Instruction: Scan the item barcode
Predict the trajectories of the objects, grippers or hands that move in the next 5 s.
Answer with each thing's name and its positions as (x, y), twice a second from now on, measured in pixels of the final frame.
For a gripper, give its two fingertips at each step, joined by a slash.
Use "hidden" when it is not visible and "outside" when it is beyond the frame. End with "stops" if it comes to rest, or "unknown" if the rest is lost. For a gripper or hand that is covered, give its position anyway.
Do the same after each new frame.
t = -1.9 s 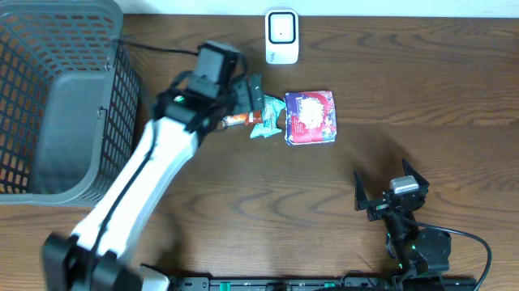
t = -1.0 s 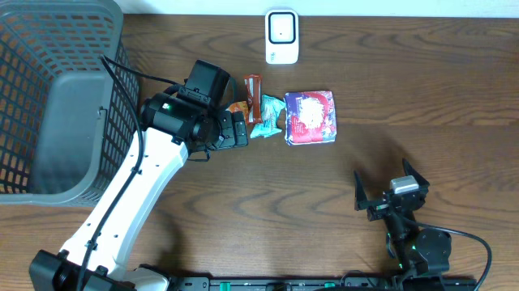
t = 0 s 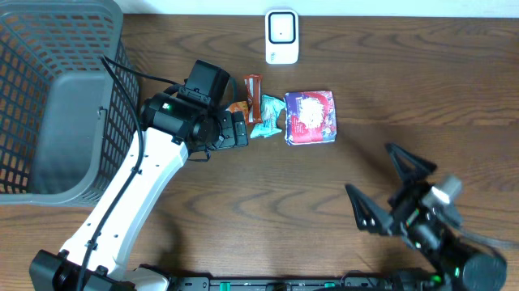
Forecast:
purple and red packet: (311, 118) (311, 118) (311, 118) (311, 118) (311, 118) (311, 118) (311, 118) (326, 111) (346, 101) (340, 105) (325, 118)
robot's right gripper: (349, 182)/(384, 144) (320, 137)/(342, 116) (309, 141)/(322, 128) (293, 129)/(317, 123) (322, 101)/(360, 104) (335, 104)/(363, 110) (315, 120)/(334, 123) (324, 125)/(324, 125) (378, 109)/(378, 109) (318, 122)/(344, 117) (301, 94)/(338, 89)

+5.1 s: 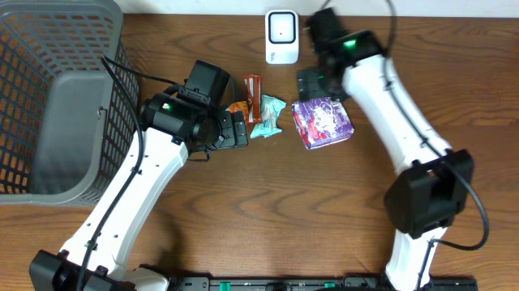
purple and red packet: (323, 120) (323, 120) (323, 120) (323, 119) (325, 117) (324, 116) (311, 106) (315, 110) (336, 118) (341, 119) (332, 118)
robot's right gripper: (308, 93)/(346, 90) (323, 106)/(353, 106) (326, 114)/(351, 118) (299, 111)/(334, 102) (296, 136)/(320, 127) (318, 132)/(319, 132) (305, 99)/(306, 99) (315, 120)/(319, 123) (341, 109)/(361, 117) (350, 108)/(376, 114) (344, 120)/(363, 125)

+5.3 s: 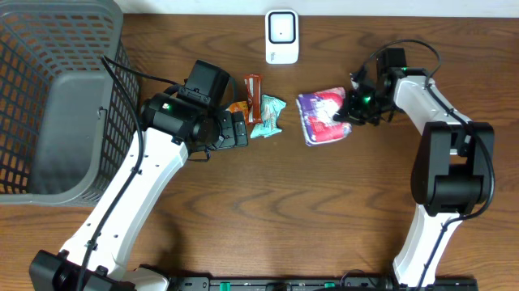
purple and red packet: (324, 116) (308, 49) (284, 27) (334, 35) (392, 59) (449, 83) (495, 103) stops
robot's right gripper: (335, 118)/(335, 118) (316, 49)/(316, 49) (291, 29)/(291, 29) (351, 42)/(351, 42) (459, 93)/(459, 93) (510, 74)/(504, 102) (431, 56)/(446, 85) (298, 94)/(325, 101) (258, 108)/(287, 110) (267, 121)/(290, 124) (264, 121)/(284, 123)

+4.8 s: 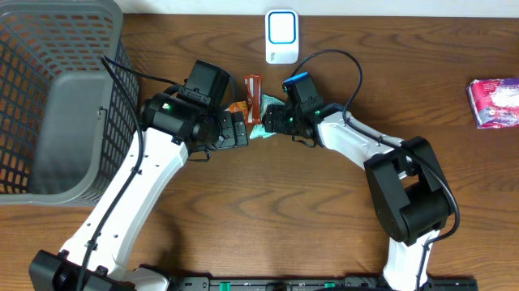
teal snack packet: (268, 116) (268, 116) (268, 116) (268, 116) (268, 116) (273, 124) (280, 135) (282, 139) (281, 140) (283, 140) (290, 140)
robot's right gripper: (264, 120)/(286, 123) (264, 120)/(281, 122) (265, 121)/(276, 122) (263, 121)/(284, 124) (264, 120)/(283, 123) (264, 119)/(270, 121) (277, 129)/(277, 129) (317, 125)/(326, 127) (271, 135)/(295, 133) (276, 143)/(294, 139) (302, 137)/(321, 135)

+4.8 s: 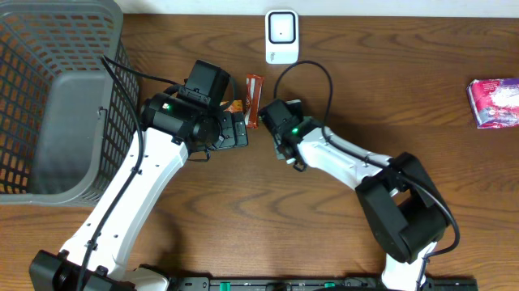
teal snack packet: (286, 140) (295, 140) (298, 140) (305, 137) (308, 114) (302, 109) (290, 118) (286, 103) (289, 49) (283, 33) (340, 44)
robot's right gripper: (291, 142)/(305, 139) (293, 125)/(313, 122) (296, 141)/(314, 136) (303, 136)/(303, 136) (308, 108)/(308, 109) (302, 110)/(302, 110) (288, 118)/(288, 118) (284, 110)/(284, 111) (287, 54)/(287, 54) (279, 31)/(279, 31) (328, 43)/(328, 43)

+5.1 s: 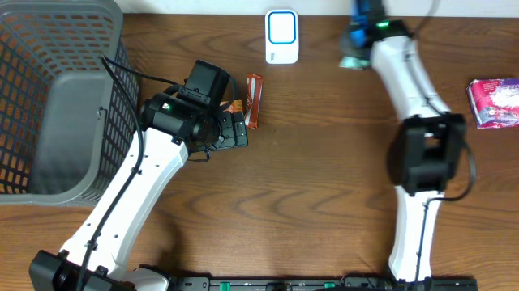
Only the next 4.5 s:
teal snack packet: (355, 47) (418, 86) (443, 103) (444, 105) (447, 102) (447, 102) (447, 100) (446, 91) stops
robot's right gripper: (361, 47)/(362, 48) (437, 91)/(457, 91) (432, 91)/(446, 94) (421, 107)/(425, 108) (452, 106)/(459, 107) (431, 93)/(435, 94) (446, 110)/(446, 110) (445, 100)/(447, 101) (410, 60)/(430, 76) (304, 102)/(334, 114)

